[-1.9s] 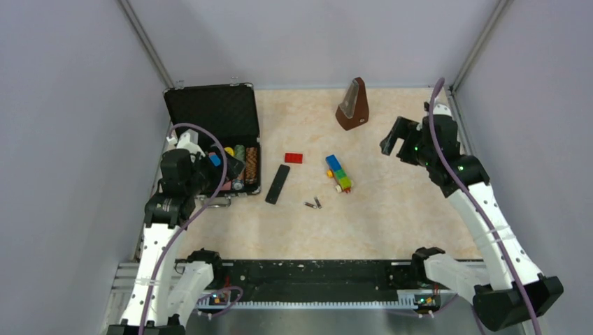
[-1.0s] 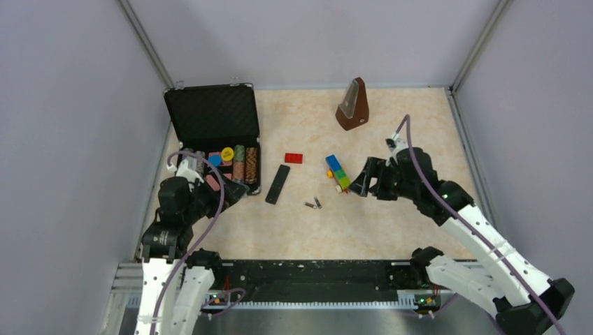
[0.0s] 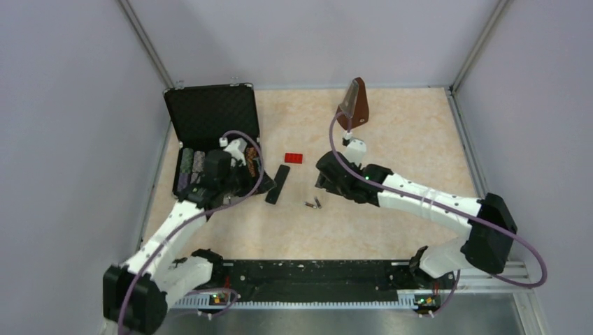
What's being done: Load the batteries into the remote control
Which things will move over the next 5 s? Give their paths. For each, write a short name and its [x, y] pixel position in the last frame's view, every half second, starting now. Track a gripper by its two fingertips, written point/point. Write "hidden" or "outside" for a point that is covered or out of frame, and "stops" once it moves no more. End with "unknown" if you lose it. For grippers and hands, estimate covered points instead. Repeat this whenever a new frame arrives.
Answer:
black remote control: [278, 184] [278, 184] [278, 184] [286, 182] [293, 181] [302, 190] [304, 190] [305, 188] [309, 181] stops
black battery cover: [283, 172] [283, 172] hidden hidden [303, 166] [312, 175] [315, 176] [317, 174] [323, 171] hidden hidden
robot's left gripper: [256, 186]/[274, 183] [264, 177]/[284, 179] [269, 182]/[286, 185] [274, 183]/[283, 185] [290, 177]/[298, 180] [301, 186]/[308, 190] [303, 188]/[309, 192] [294, 177]/[310, 190] [291, 175]/[305, 193] [296, 180]/[299, 184] [298, 184]/[300, 186]
robot's right gripper: [320, 179]/[335, 183] [339, 177]/[354, 184] [341, 182]/[357, 188] [340, 182]/[356, 188] [326, 175]/[342, 181] [307, 175]/[321, 182] [308, 177]/[311, 179] [309, 174]/[311, 176] [311, 175]/[312, 177] [311, 174]/[312, 177] [312, 164]/[321, 189]

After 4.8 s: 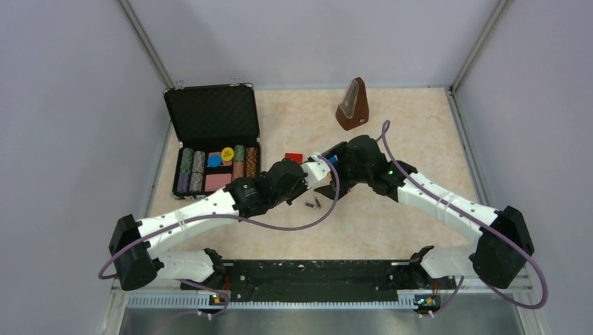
black remote control: [309, 181] [311, 186] [312, 186] [313, 186] [311, 179] [310, 176] [308, 172] [308, 171] [305, 159] [304, 162] [304, 166]
black battery cover: hidden [324, 178] [326, 178] [329, 178] [330, 173] [329, 171] [328, 169] [329, 169] [325, 158] [323, 161] [323, 166]
robot's left gripper: [297, 181]/[299, 184] [307, 196]/[309, 199] [319, 209]/[320, 211] [319, 205]/[320, 207] [304, 173]/[312, 180] [311, 164]/[312, 165] [311, 168]/[312, 168] [309, 172]/[310, 171] [303, 159]/[304, 158] [304, 167]/[305, 166] [305, 170]/[306, 169]
robot's right gripper: [306, 163]/[315, 188] [337, 162]/[347, 178] [325, 185]/[329, 174] [326, 187]/[326, 186] [322, 165]/[322, 165] [321, 156]/[321, 156] [323, 160]/[323, 160] [323, 166]/[323, 165] [322, 170]/[324, 173] [322, 164]/[327, 168] [322, 161]/[326, 164]

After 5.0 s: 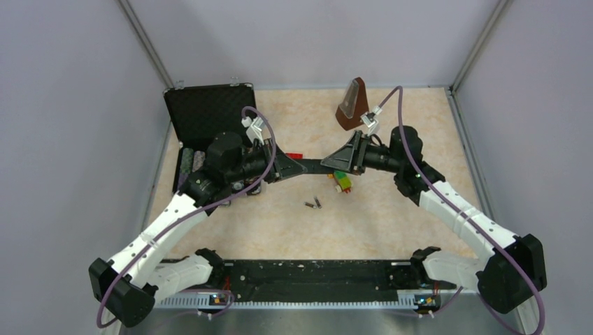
black remote control: [304, 167] [300, 169] [301, 169] [301, 170] [297, 171] [292, 172] [282, 178] [278, 184] [282, 190] [289, 200] [295, 209]
black battery cover: [323, 167] [319, 170] [320, 170] [321, 171] [318, 172] [316, 167] [329, 182] [349, 209] [358, 219] stops
robot's left gripper: [305, 170]/[306, 169] [302, 173]/[304, 172] [303, 173]/[305, 172] [305, 172]/[307, 171] [301, 176]/[303, 175] [298, 175]/[301, 174] [288, 184]/[291, 183] [282, 189]/[286, 189] [285, 193]/[287, 194] [290, 206]/[292, 208] [295, 210]/[296, 212]
robot's right gripper: [322, 161]/[326, 164] [325, 169]/[328, 170] [320, 165]/[330, 170] [318, 168]/[324, 170] [322, 172]/[324, 173] [323, 168]/[323, 168] [335, 171]/[335, 172] [355, 213]/[356, 214] [358, 202]/[374, 209] [309, 199]/[321, 192] [297, 226]/[297, 212]

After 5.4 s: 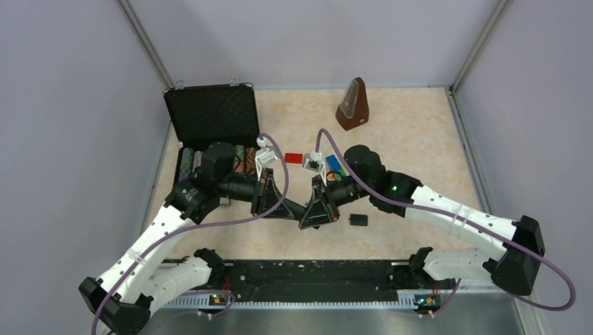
black remote control: [295, 210] [285, 191] [276, 177] [255, 180] [242, 185] [239, 188] [239, 188] [264, 180] [298, 165] [305, 157] [305, 157]
small battery: hidden hidden [318, 202] [318, 202] [318, 202] [318, 202] [318, 202] [317, 191] [316, 174] stops
robot's left gripper: [293, 212]/[294, 215] [284, 178]/[289, 184] [288, 166]/[290, 166] [255, 171]/[258, 170] [238, 178]/[241, 177] [238, 179]/[241, 178] [239, 181]/[242, 180] [279, 179]/[281, 179] [310, 158]/[312, 158] [315, 148]/[316, 147] [316, 149]/[316, 148]
robot's right gripper: [299, 225]/[299, 224] [286, 206]/[286, 205] [275, 191]/[280, 185] [308, 187]/[314, 186] [314, 198]/[321, 195] [316, 200]/[320, 199] [317, 201]/[318, 201] [318, 177]/[319, 176] [318, 165]/[319, 165] [313, 169]/[314, 169] [312, 167]/[313, 167]

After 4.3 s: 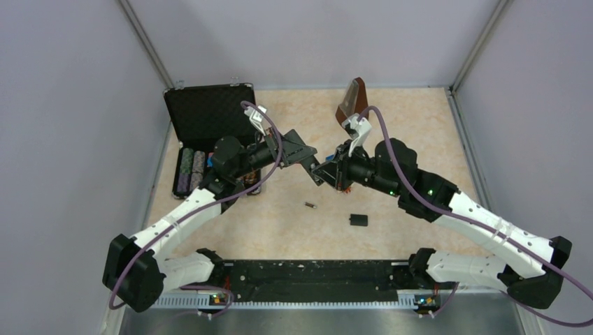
robot's left gripper: [315, 149]/[316, 149] [316, 149]/[317, 148] [316, 148]/[316, 148] [315, 148]/[316, 147] [315, 147]/[315, 146] [313, 145]/[314, 145] [311, 145]/[311, 145] [307, 140]/[307, 140] stops
robot's right gripper: [313, 170]/[314, 169] [313, 167]/[314, 166] [311, 169]/[313, 168] [312, 171]/[313, 169] [311, 174]/[315, 170] [308, 173]/[319, 164] [318, 158]/[344, 154] [303, 162]/[322, 170] [296, 155]/[311, 164] [299, 157]/[308, 165] [302, 157]/[306, 161]

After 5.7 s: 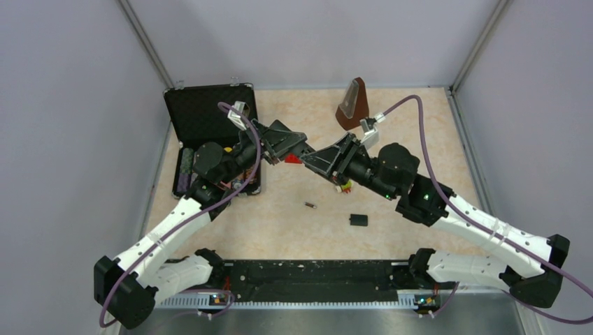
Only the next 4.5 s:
black remote control: [296, 147] [294, 148] [292, 164] [287, 187] [277, 188] [263, 187] [253, 186] [259, 187] [277, 189] [293, 187]
small battery: hidden [308, 163] [306, 182] [296, 206] [286, 204] [272, 201] [263, 198] [268, 199] [284, 202] [298, 201]
robot's left gripper: [304, 134]/[303, 132] [300, 132]/[300, 131] [300, 156]/[301, 156] [297, 179]/[297, 181] [287, 181]/[288, 182] [261, 178]/[264, 178] [255, 176]/[258, 175] [258, 176]/[261, 175] [287, 182]/[288, 181] [301, 181]/[302, 180]
robot's right gripper: [301, 158]/[306, 162] [307, 159]/[318, 168] [326, 157]/[340, 160] [307, 186]/[323, 175] [315, 175]/[328, 170] [312, 203]/[325, 197] [307, 209]/[314, 203] [312, 206]/[312, 205] [322, 196]/[322, 196] [314, 208]/[314, 208]

